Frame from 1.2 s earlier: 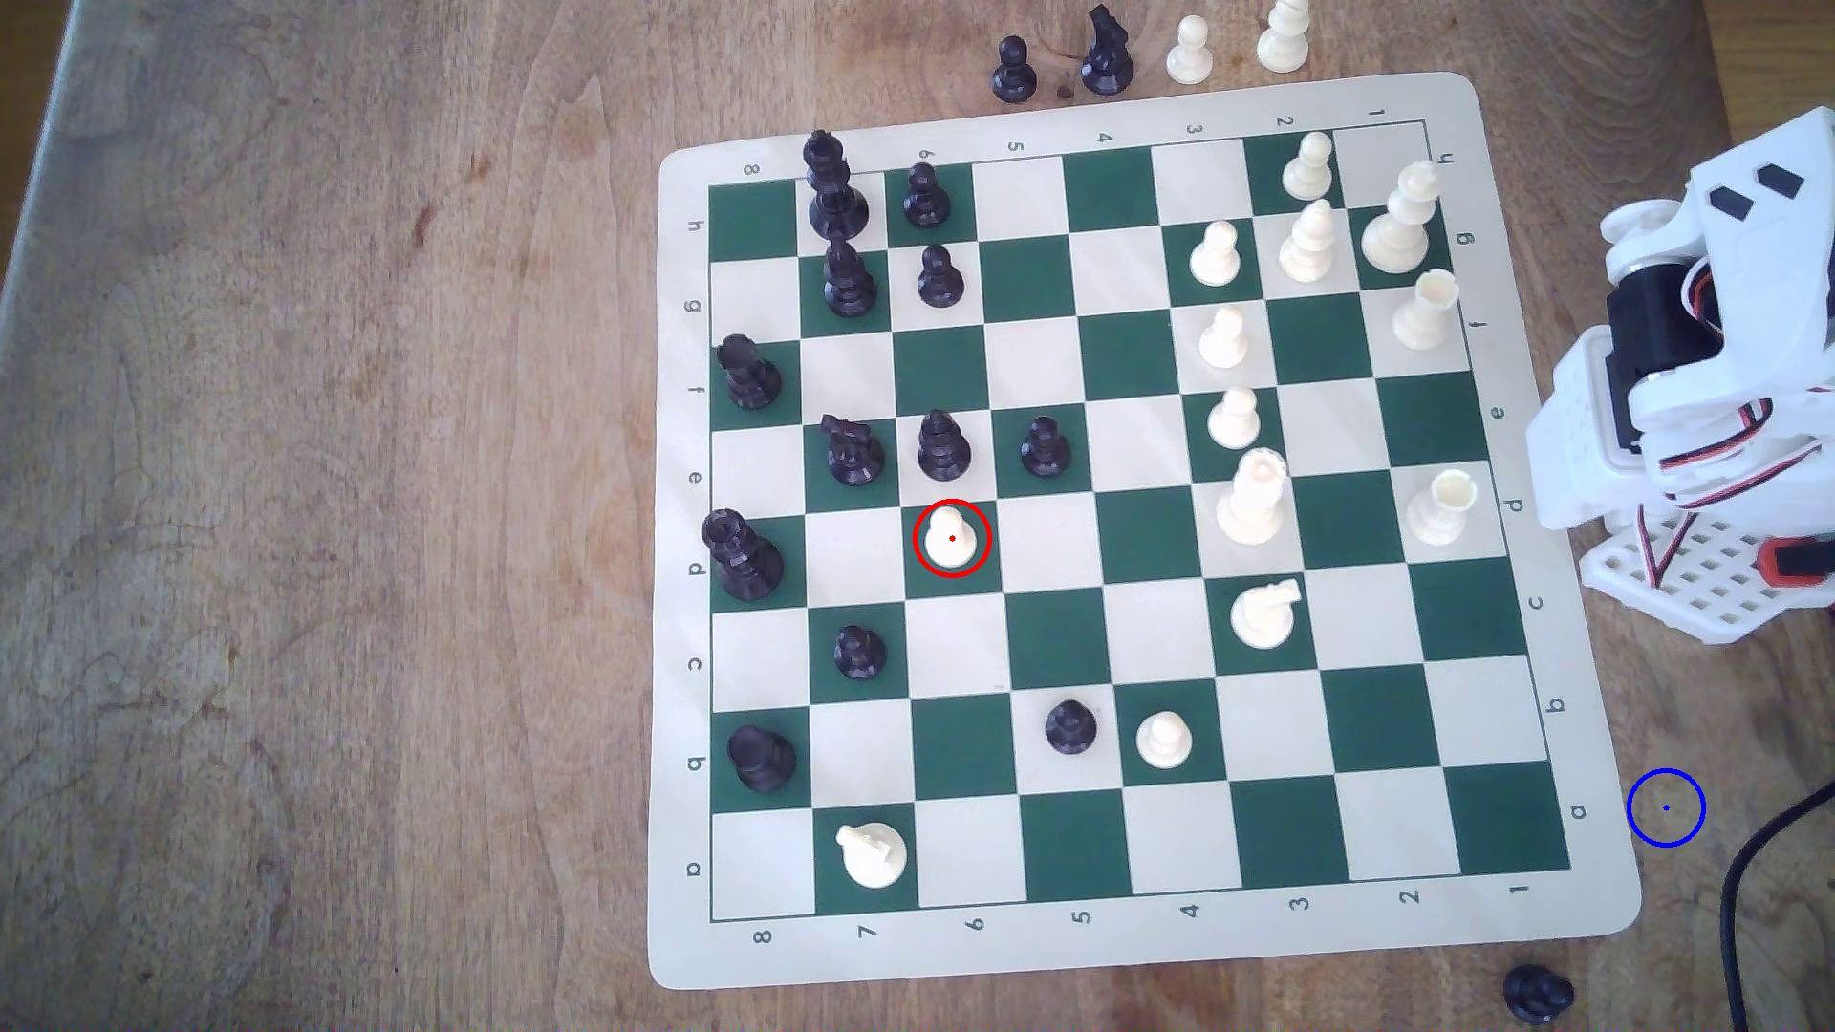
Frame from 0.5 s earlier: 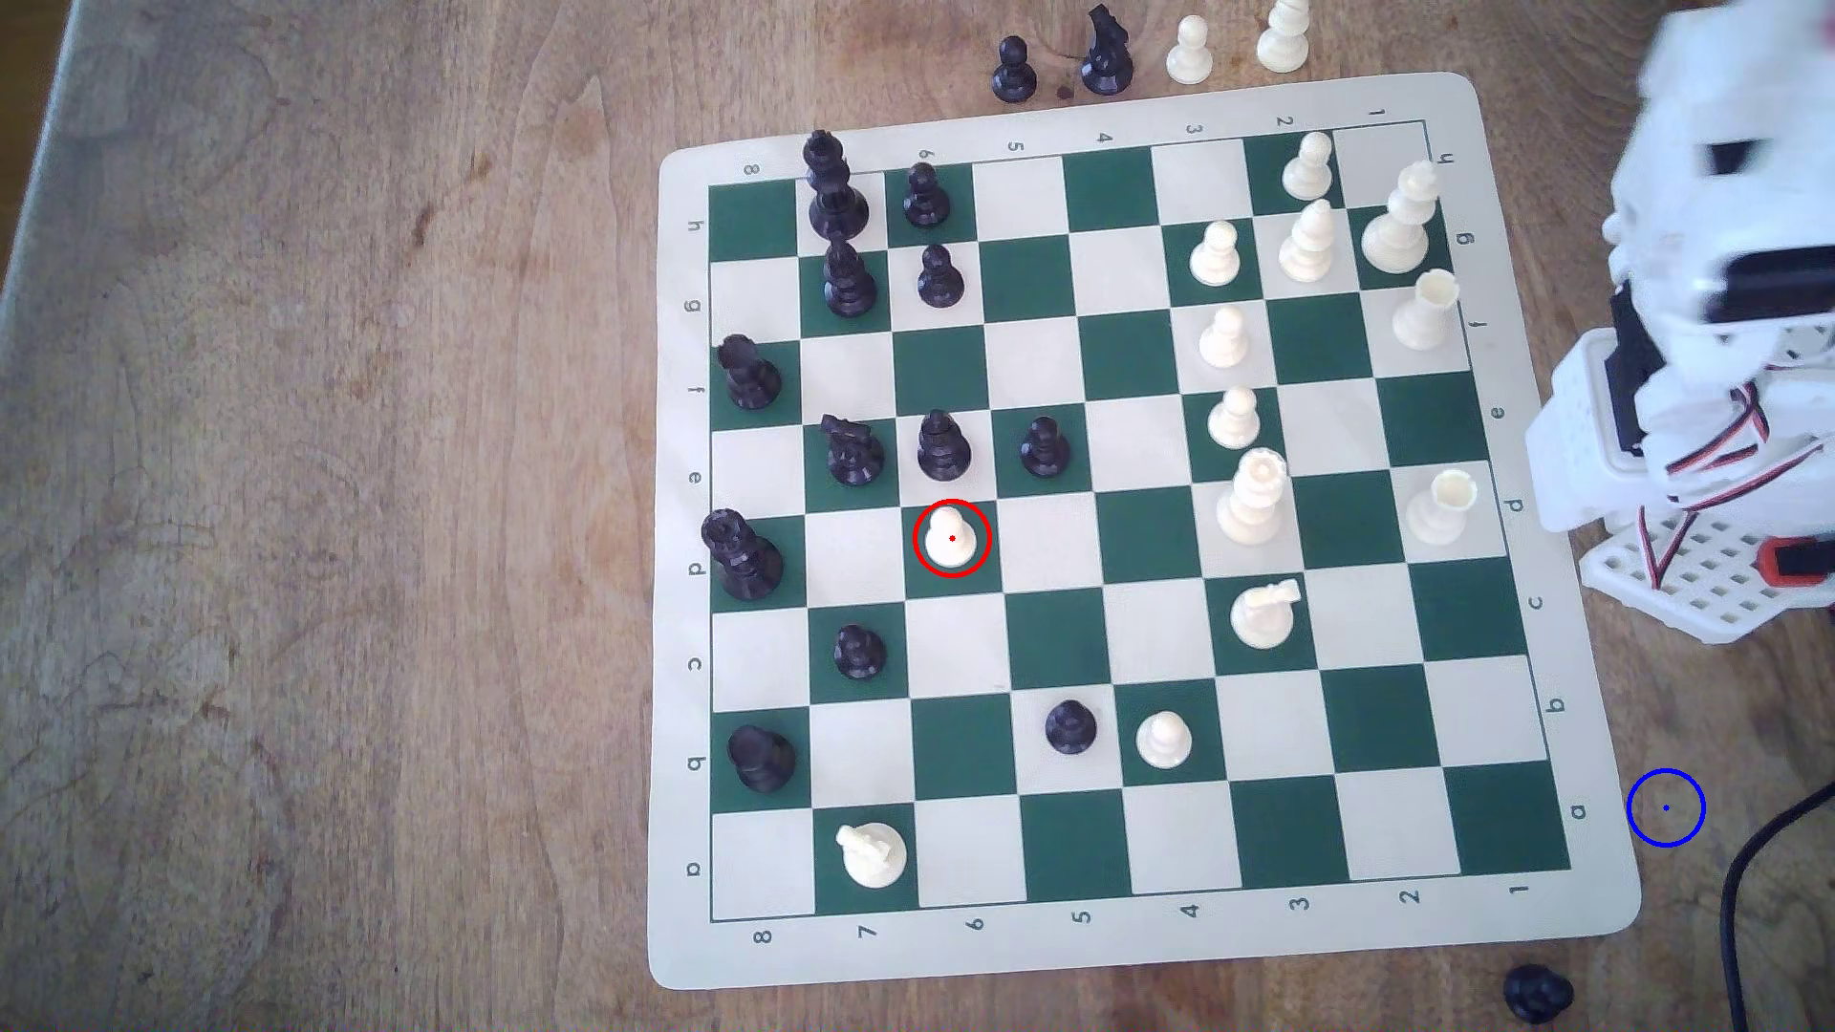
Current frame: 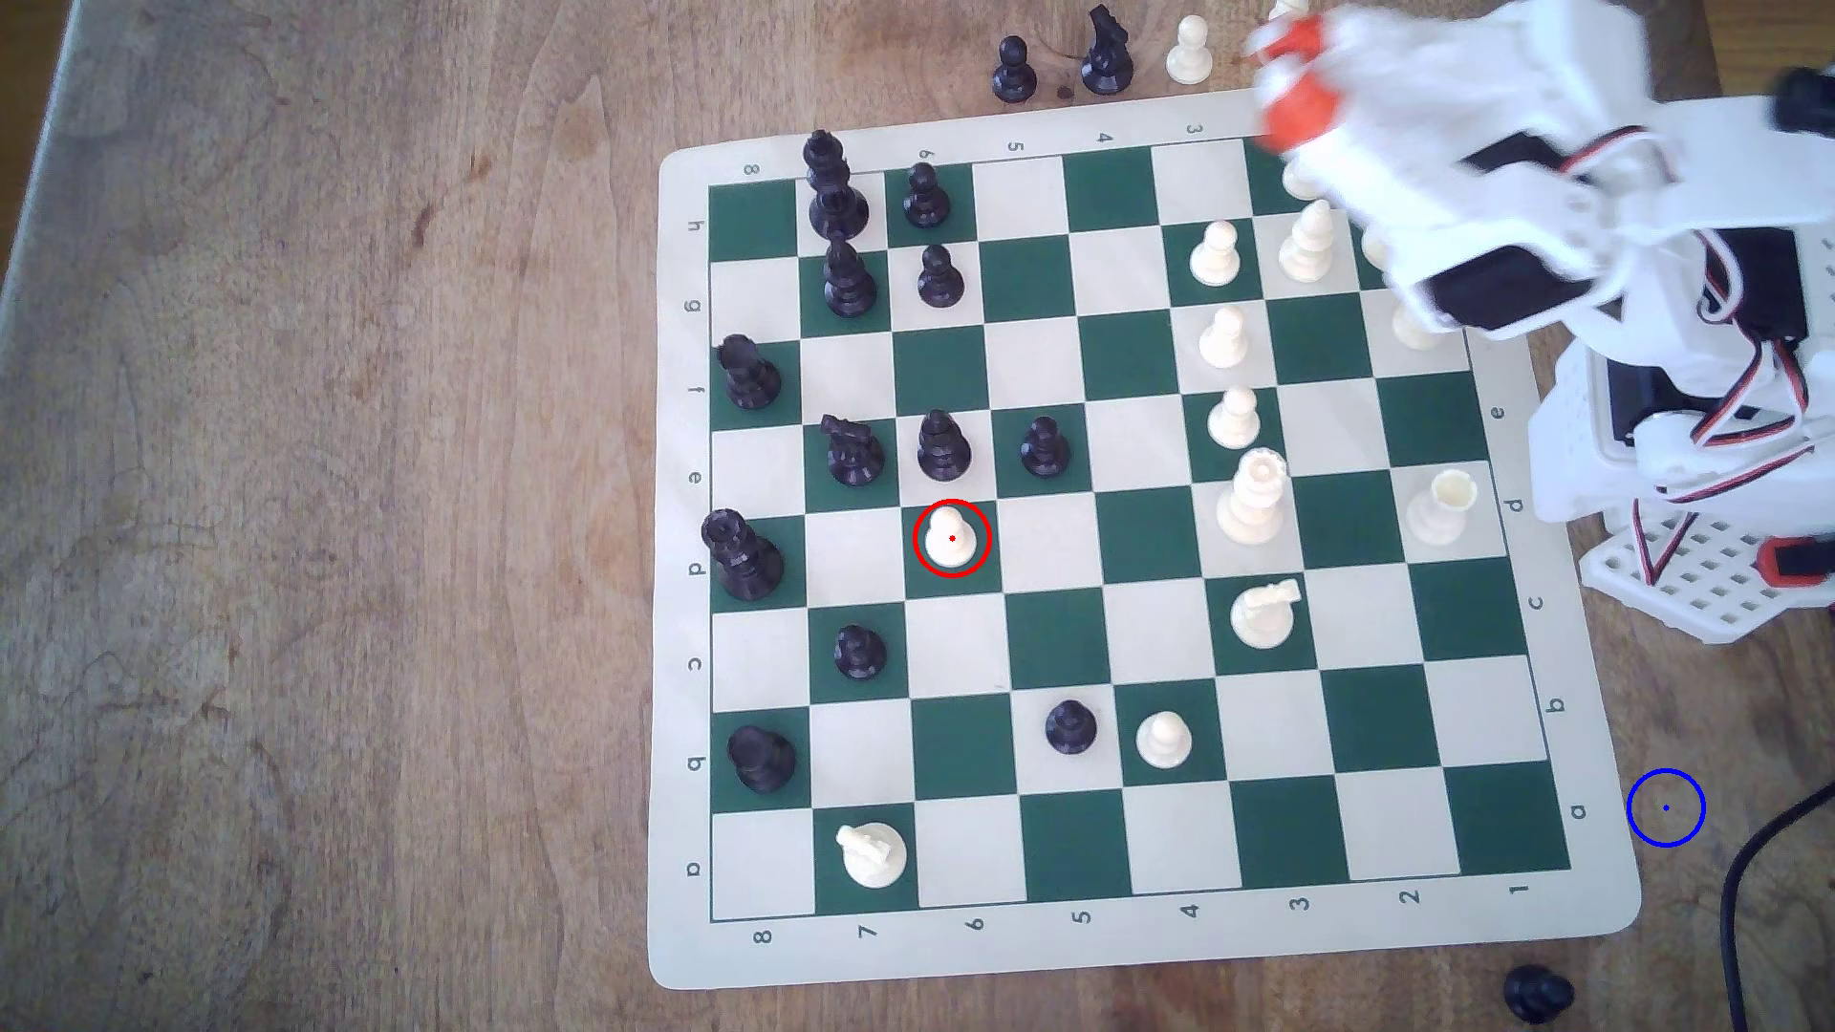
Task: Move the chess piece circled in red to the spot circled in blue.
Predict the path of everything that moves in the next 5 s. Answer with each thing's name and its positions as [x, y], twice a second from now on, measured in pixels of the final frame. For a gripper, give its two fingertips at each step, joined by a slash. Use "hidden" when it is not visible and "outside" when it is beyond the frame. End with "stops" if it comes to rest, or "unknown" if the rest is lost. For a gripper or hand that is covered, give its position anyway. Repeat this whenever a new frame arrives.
gripper: [1214, 125]/[1215, 115] [1104, 354]/[1100, 301] [1040, 427]/[1039, 376] [1001, 508]/[998, 441] [964, 521]/[962, 458] [936, 533]/[933, 474] [930, 557]/[926, 504] [930, 545]/[929, 529] [1037, 610]/[1032, 592] [1398, 876]/[1380, 862] [1637, 829]/[1618, 823]

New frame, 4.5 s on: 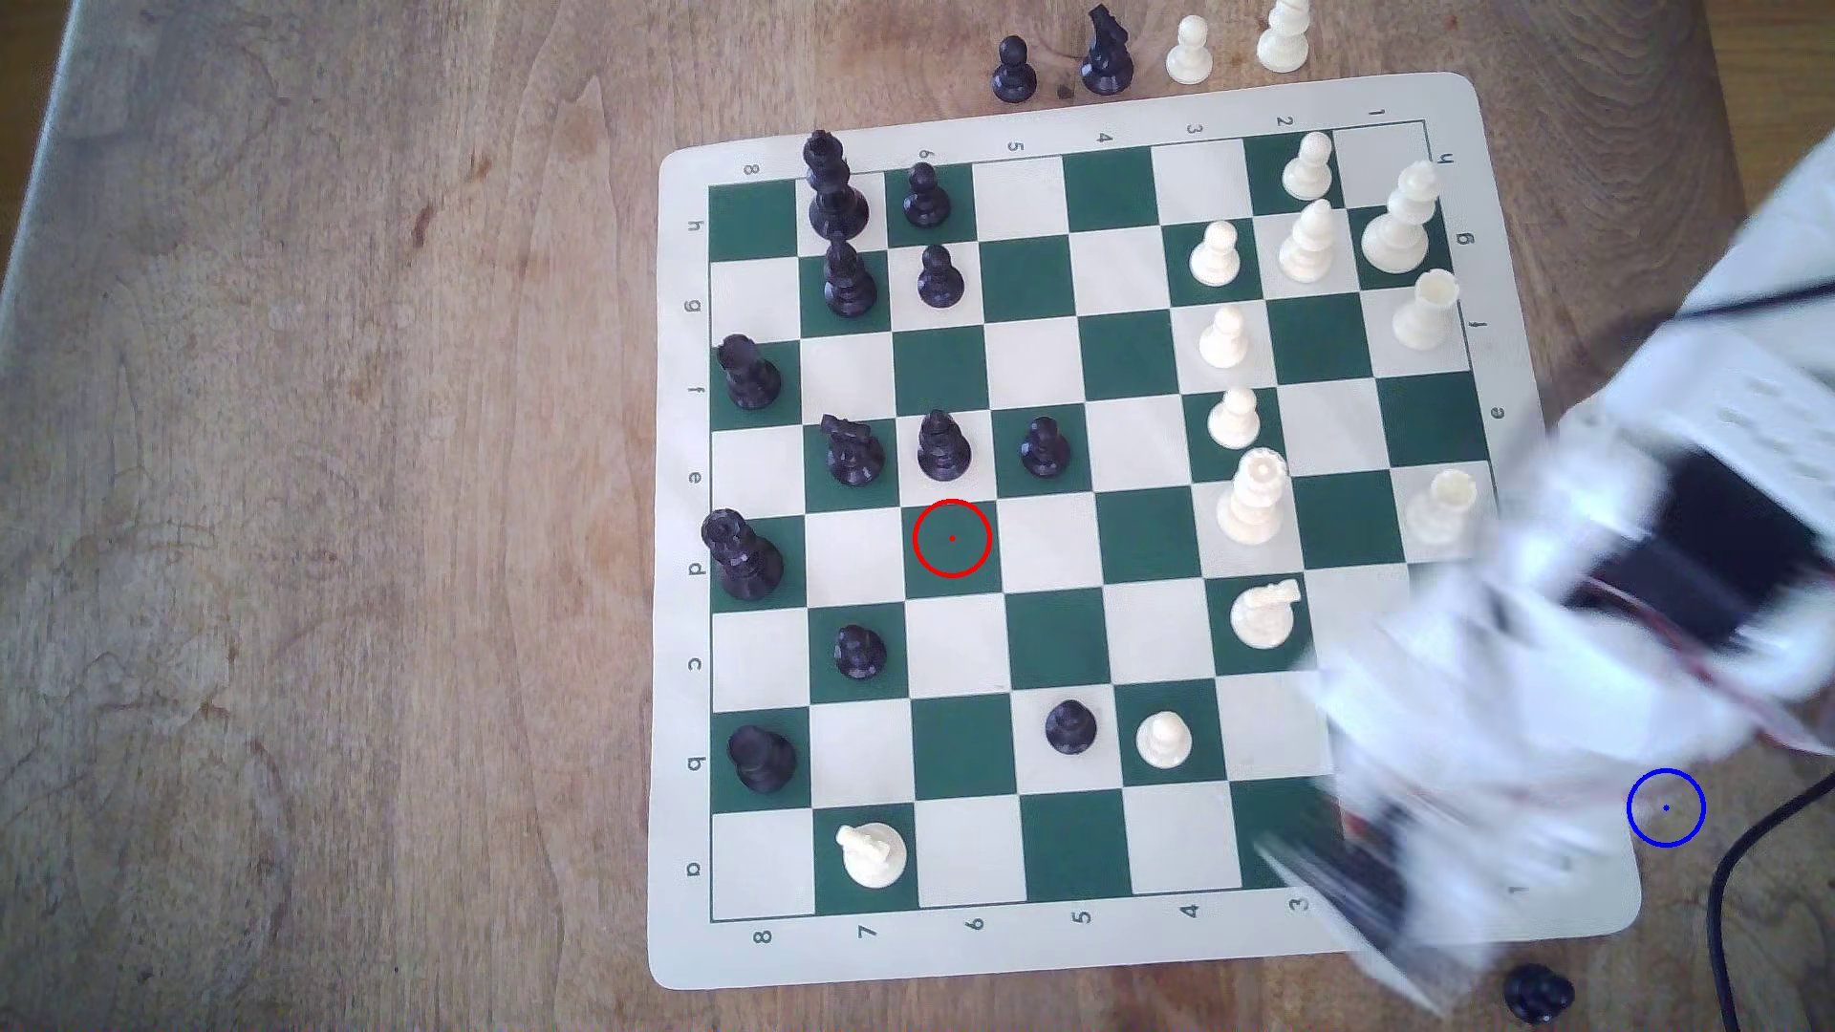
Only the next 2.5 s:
gripper: [1398, 876]/[1380, 862] [1637, 829]/[1618, 823] [1684, 826]/[1665, 823] [1715, 855]/[1697, 855] [1726, 835]/[1708, 835] [1718, 842]/[1669, 841]

